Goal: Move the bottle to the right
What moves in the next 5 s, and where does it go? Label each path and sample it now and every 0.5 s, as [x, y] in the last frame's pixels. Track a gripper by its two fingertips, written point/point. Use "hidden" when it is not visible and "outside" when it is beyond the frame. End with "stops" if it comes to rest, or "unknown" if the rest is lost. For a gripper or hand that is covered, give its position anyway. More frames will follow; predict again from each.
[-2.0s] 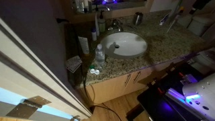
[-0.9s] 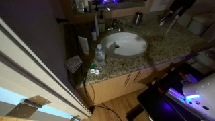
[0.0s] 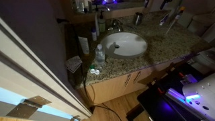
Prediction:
gripper: [160, 8]/[146, 6] [156, 6]/[142, 4] [134, 10]/[122, 6] [130, 9]/[119, 4] [116, 10]/[107, 4] [115, 14]/[106, 8] [110, 16]/[102, 10] [107, 17]/[100, 11] [106, 18]/[99, 13] [106, 19]/[99, 13] [106, 19]/[100, 15]

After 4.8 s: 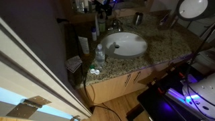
green soap pump bottle: [102, 24] [102, 24] [104, 21] [107, 15] [123, 3] [138, 1] [144, 3] [153, 5] [168, 11] [172, 14] [176, 17]
gripper: [106, 19]/[99, 14] [104, 19]/[100, 16] [104, 19]/[101, 17] [109, 8]/[106, 7] outside outside outside outside [175, 2]/outside [177, 5]/[177, 3] [179, 11]/[180, 10]

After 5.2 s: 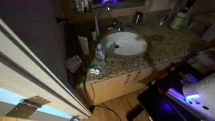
green soap pump bottle: [179, 19] [182, 21] [181, 21] [179, 23] [184, 24] [191, 26] [191, 26] [192, 26] [197, 20] [195, 26] [194, 28]
gripper: [184, 13]/[185, 12] [186, 15]/[188, 14] [185, 15]/[188, 14] [183, 16]/[185, 16] [188, 18]/[190, 18] [196, 20]/[199, 20] [196, 20]/[199, 20] [196, 20]/[199, 20] [202, 15]/[205, 14] [202, 18]/[205, 17] [197, 24]/[200, 23]

